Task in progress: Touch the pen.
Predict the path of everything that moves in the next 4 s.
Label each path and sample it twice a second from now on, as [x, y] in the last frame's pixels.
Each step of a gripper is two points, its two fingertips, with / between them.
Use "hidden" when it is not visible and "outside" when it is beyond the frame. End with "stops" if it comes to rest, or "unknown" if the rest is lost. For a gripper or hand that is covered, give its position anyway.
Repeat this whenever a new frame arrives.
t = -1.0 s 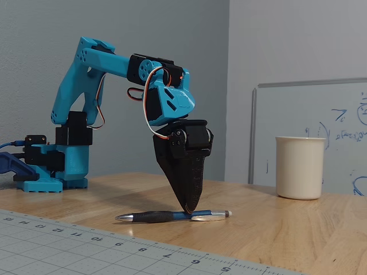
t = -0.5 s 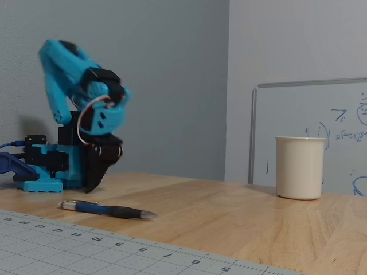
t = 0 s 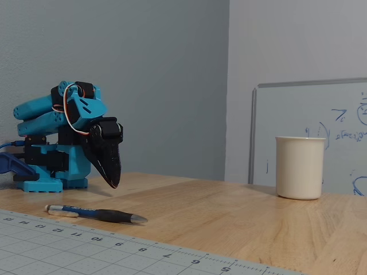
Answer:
gripper: [116, 187]/[116, 187] [117, 187]/[117, 187] [117, 187]/[117, 187] [118, 184]/[118, 184] [133, 136]/[133, 136] [135, 126]/[135, 126] [130, 195]/[130, 195] [127, 210]/[127, 210] [126, 214]/[126, 214]

